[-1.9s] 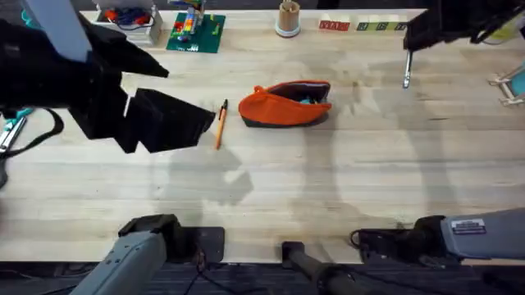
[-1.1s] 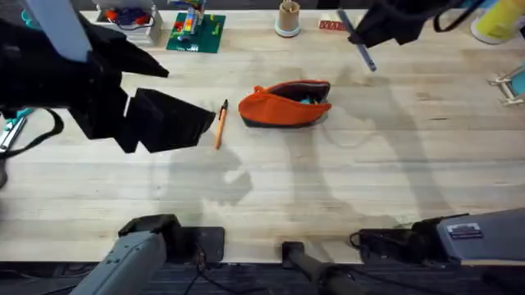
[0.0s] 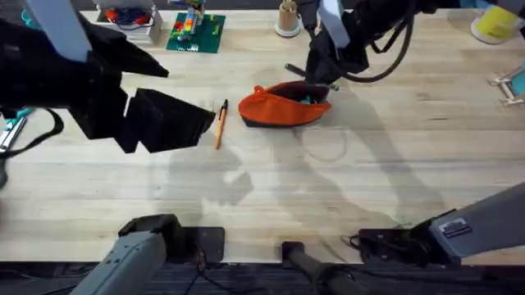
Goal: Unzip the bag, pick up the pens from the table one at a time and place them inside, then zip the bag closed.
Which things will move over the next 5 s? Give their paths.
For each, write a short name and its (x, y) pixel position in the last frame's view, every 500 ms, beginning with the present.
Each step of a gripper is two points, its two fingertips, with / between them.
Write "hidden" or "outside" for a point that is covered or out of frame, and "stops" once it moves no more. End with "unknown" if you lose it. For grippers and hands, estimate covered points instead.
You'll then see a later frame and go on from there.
silver pen: (312, 77) (304, 92) (303, 93) (299, 94) (297, 95) (299, 100) stops
robot's left gripper: (168, 74)/(210, 109) (168, 74)/(210, 109) (168, 74)/(210, 109) (168, 74)/(210, 109) (168, 74)/(210, 109) (168, 74)/(210, 109) (168, 74)/(210, 109) (165, 74)/(207, 110) (163, 75)/(206, 110) (158, 82)/(202, 104) (161, 88)/(204, 90)
robot's right gripper: (306, 76)/(306, 76) (298, 91)/(298, 91) (297, 93)/(297, 93) (293, 93)/(293, 93) (293, 96)/(292, 90) (296, 110)/(288, 77) (291, 87)/(292, 51) (304, 84)/(313, 46) (334, 92)/(347, 48) (346, 91)/(375, 56) (349, 90)/(382, 58)

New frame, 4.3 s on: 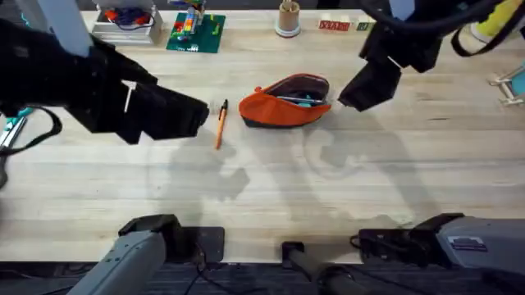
orange pen: (221, 125) (221, 125) (221, 125) (221, 125) (221, 125) (221, 125) (221, 124) (221, 124) (217, 113) (217, 91) (238, 73)
robot's left gripper: (158, 80)/(203, 107) (163, 87)/(205, 99) (150, 85)/(198, 83) (168, 98)/(212, 97) (191, 109)/(230, 112) (205, 118)/(239, 122) (208, 122)/(234, 128) (221, 124)/(222, 124) (219, 120)/(219, 120) (212, 91)/(212, 91) (232, 73)/(232, 73)
robot's right gripper: (339, 95)/(358, 55) (349, 90)/(382, 58) stops

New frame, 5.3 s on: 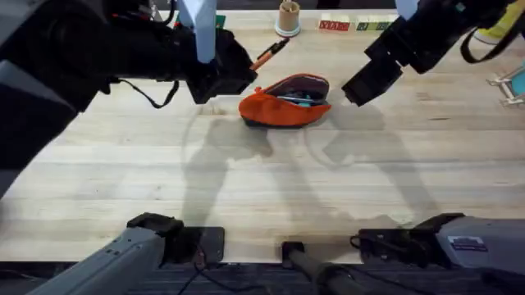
orange pen: (258, 64) (276, 60) (289, 62) (292, 72) (291, 80) (290, 85) hidden hidden hidden hidden hidden
robot's left gripper: (253, 68)/(254, 68) (278, 61)/(278, 61) (291, 63)/(291, 63) (291, 74)/(291, 74) (290, 85)/(290, 85) (289, 85)/(290, 89) (286, 73)/(295, 103) (282, 53)/(301, 76) (250, 46)/(278, 73) (211, 77)/(244, 109) (179, 97)/(216, 120)

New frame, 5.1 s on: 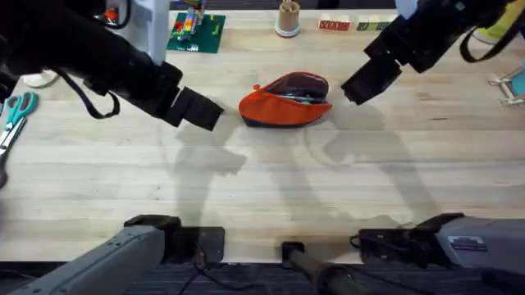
robot's left gripper: (173, 97)/(212, 117) (171, 95)/(209, 115) (169, 82)/(207, 104) (153, 66)/(189, 86) (179, 74)/(201, 98) (197, 83)/(204, 110) (193, 81)/(199, 109) stops
robot's right gripper: (350, 92)/(383, 61) (347, 87)/(381, 56) (338, 74)/(373, 42) (330, 68)/(364, 37) (330, 68)/(364, 37) (330, 67)/(364, 37) (314, 37)/(355, 14) (267, 30)/(307, 6) (255, 52)/(292, 36) (242, 55)/(280, 39) (237, 70)/(272, 55)

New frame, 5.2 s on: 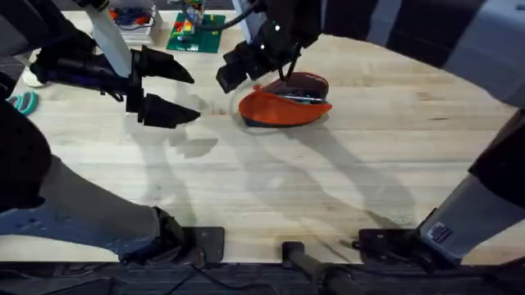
robot's right gripper: (234, 82)/(267, 65) (236, 89)/(268, 73) (241, 93)/(269, 79) (250, 89)/(262, 83) (256, 86)/(256, 86) (255, 80)/(255, 80) (254, 76)/(254, 76) (261, 80)/(261, 80) (257, 69)/(257, 69) (254, 73)/(265, 67) (245, 84)/(279, 65)

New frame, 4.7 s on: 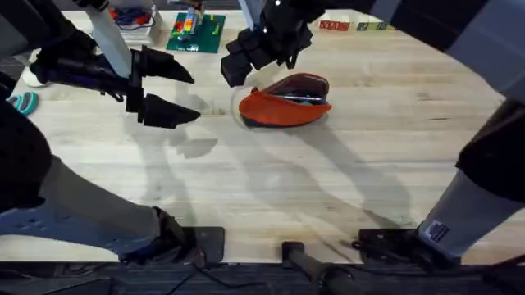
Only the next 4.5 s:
robot's right gripper: (242, 79)/(277, 62) (241, 87)/(275, 67) (239, 87)/(271, 67) (240, 96)/(271, 77) (242, 95)/(268, 78) (247, 93)/(265, 81) (254, 88)/(255, 88) (253, 86)/(253, 85) stops

